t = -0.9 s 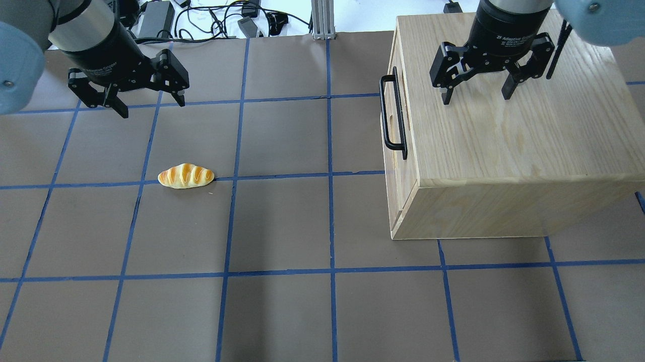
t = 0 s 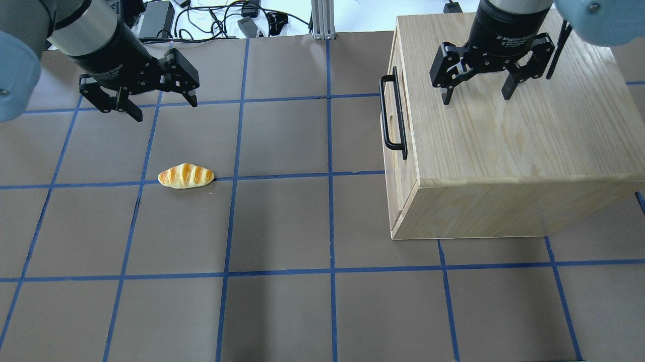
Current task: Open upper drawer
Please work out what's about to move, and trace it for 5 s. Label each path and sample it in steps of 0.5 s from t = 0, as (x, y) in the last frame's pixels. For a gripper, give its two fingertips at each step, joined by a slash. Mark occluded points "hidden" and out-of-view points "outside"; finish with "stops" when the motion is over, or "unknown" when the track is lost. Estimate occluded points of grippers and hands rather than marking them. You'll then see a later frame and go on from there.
wooden upper drawer with black handle: (490, 118) (490, 118) (490, 118) (490, 118) (490, 118) (490, 118) (490, 118) (490, 118) (490, 118) (486, 118) (475, 118)
robot's left gripper: (141, 117)/(193, 103) (135, 119)/(187, 105) (151, 118)/(202, 105) (231, 103)/(279, 89) (298, 108)/(344, 91) (339, 120)/(382, 103) (346, 123)/(389, 106) (352, 128)/(393, 110) (352, 131)/(393, 114) (344, 126)/(386, 111) (328, 118)/(369, 104)

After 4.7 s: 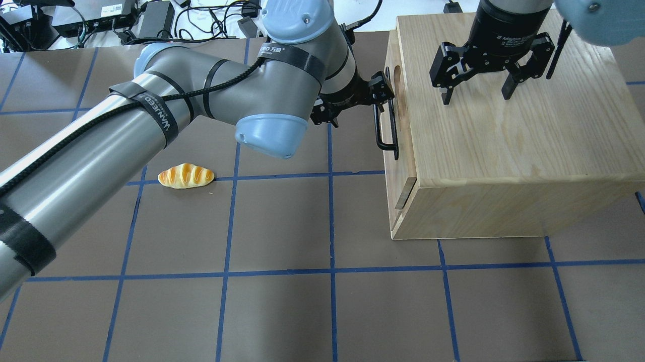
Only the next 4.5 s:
wooden upper drawer with black handle: (483, 118) (468, 118) (453, 119) (441, 119) (428, 119) (415, 119) (409, 119) stops
robot's left gripper: (338, 124)/(380, 109) (319, 113)/(360, 99) (309, 112)/(350, 99) (298, 110)/(339, 98) (285, 108)/(326, 96) (274, 108)/(314, 97) (269, 107)/(310, 96) (266, 106)/(308, 95) (239, 90)/(286, 77) (141, 77)/(194, 69)

